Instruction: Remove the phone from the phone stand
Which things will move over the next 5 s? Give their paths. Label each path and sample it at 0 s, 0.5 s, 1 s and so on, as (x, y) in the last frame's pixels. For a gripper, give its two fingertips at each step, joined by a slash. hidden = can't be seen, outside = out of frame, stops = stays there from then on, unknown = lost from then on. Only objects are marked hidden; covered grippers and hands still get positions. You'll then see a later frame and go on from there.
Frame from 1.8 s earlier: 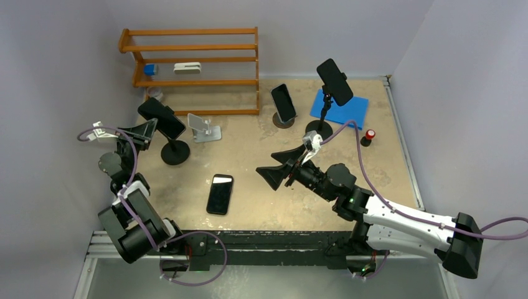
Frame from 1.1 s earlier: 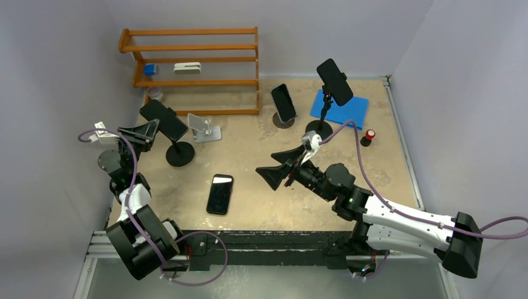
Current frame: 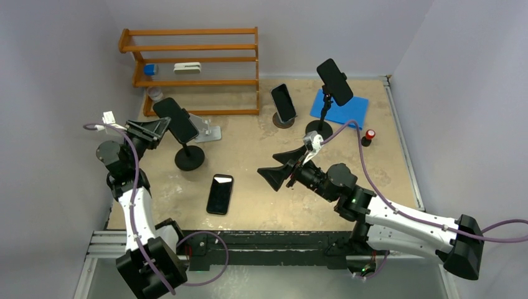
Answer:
black smartphone: (176, 121) (187, 123) (200, 126) (218, 130) (234, 134) (242, 140) (250, 146) (255, 150) (253, 153) (251, 156) (249, 158)
black round-base clamp phone stand: (186, 145) (195, 148) (206, 151) (220, 154) (234, 158) (241, 161) (248, 164) (253, 166) (252, 168) stops
robot's left gripper: (167, 120)/(168, 117) (179, 122)/(180, 119) (190, 122)/(191, 120) (210, 124)/(211, 122) (227, 127)/(228, 125) (241, 131)/(242, 130) (249, 137)/(250, 136) (249, 145)/(250, 146) (246, 150)/(247, 150) (245, 151)/(247, 152) (243, 155)/(247, 155)
robot's right gripper: (258, 169)/(272, 155) (259, 167)/(273, 154) (261, 163)/(275, 150) (261, 160)/(277, 149) (250, 160)/(265, 152) (251, 148)/(262, 145) (255, 150)/(267, 148) (265, 154)/(280, 151) (275, 154)/(290, 149) stops

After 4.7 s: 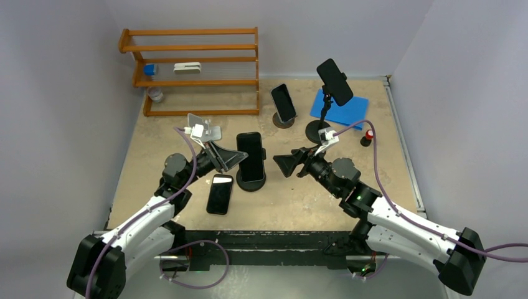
robot's left gripper: (244, 153)/(247, 153) (242, 157)/(247, 157) (239, 151)/(247, 152) (213, 134)/(229, 138) (198, 120)/(220, 117) (189, 116)/(215, 117) (197, 123)/(222, 128) (206, 125)/(228, 131) (225, 146)/(241, 148) (234, 153)/(241, 153) (240, 155)/(244, 156)
robot's right gripper: (275, 156)/(291, 150) (274, 156)/(291, 150) (274, 153)/(292, 146) (271, 135)/(292, 133) (262, 105)/(286, 101) (257, 121)/(283, 113) (269, 146)/(291, 136) (253, 159)/(273, 147) stops

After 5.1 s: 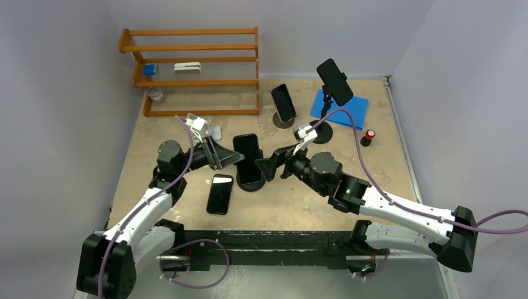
black smartphone: (248, 159) (248, 158) (250, 158) (256, 157) stops
robot's left gripper: (240, 155)/(244, 156) (243, 157)/(245, 157) (246, 157)/(247, 158) (253, 156)/(254, 156) (254, 158)/(256, 158) (250, 159)/(254, 161) (225, 143)/(238, 144) (204, 124)/(223, 112) (203, 111)/(226, 111) (213, 119)/(235, 124) (219, 120)/(238, 128)
robot's right gripper: (256, 160)/(277, 149) (255, 160)/(276, 149) (255, 160)/(276, 149) (261, 155)/(282, 145) (263, 156)/(284, 146) (264, 157)/(286, 147) (264, 145)/(288, 139) (262, 132)/(286, 126) (268, 138)/(292, 129) (266, 153)/(288, 139) (262, 162)/(283, 149)

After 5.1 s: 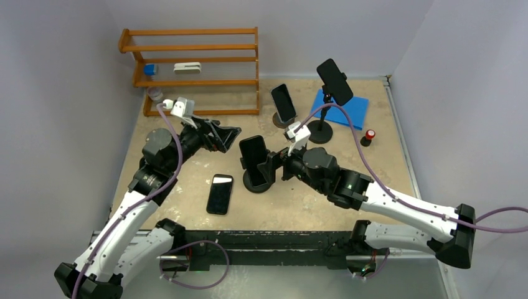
robot's left gripper: (220, 121)/(240, 128) (222, 123)/(241, 130) (222, 124)/(242, 130) (223, 124)/(242, 131) (224, 126)/(243, 133) (221, 133)/(240, 139) (222, 148)/(239, 154) (232, 156)/(244, 161) (244, 162)/(249, 167) (248, 163)/(251, 169) (251, 165)/(252, 169)
robot's right gripper: (258, 165)/(280, 152) (249, 173)/(273, 161) (249, 176)/(273, 164) (245, 177)/(269, 165) (246, 175)/(270, 164) (246, 176)/(270, 165) (248, 175)/(268, 166) (252, 176)/(271, 167) stops

